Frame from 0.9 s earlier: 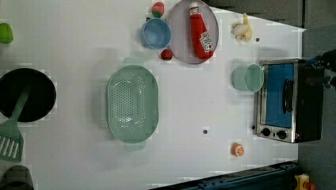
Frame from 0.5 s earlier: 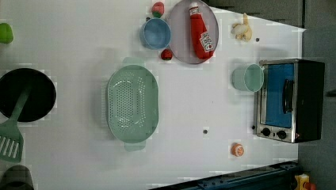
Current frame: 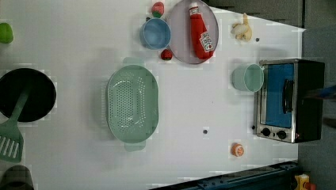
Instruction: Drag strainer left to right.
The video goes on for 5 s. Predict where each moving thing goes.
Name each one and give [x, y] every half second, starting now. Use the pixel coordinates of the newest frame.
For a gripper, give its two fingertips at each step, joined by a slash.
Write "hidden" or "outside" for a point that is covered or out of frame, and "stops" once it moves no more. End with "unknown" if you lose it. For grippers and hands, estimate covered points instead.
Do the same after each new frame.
green oval strainer: [133, 104] [133, 104] [133, 104] [133, 104] [134, 104] [138, 102] [145, 98] [164, 98] [188, 98] [206, 98] [220, 98]
black two-finger gripper: [304, 96]/[323, 121] [224, 97]/[237, 125] [149, 98]/[158, 128] [141, 92]/[145, 121] [138, 91]/[140, 117] [144, 90]/[146, 115] [152, 85]/[153, 109] [170, 84]/[171, 108] [190, 85]/[191, 108] [208, 86]/[209, 108] [222, 86]/[223, 107]

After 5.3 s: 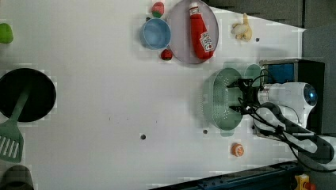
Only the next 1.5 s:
black two-finger gripper: [227, 87]/[229, 107] [225, 93]/[230, 113] [241, 82]/[251, 103] [286, 104]/[294, 127]

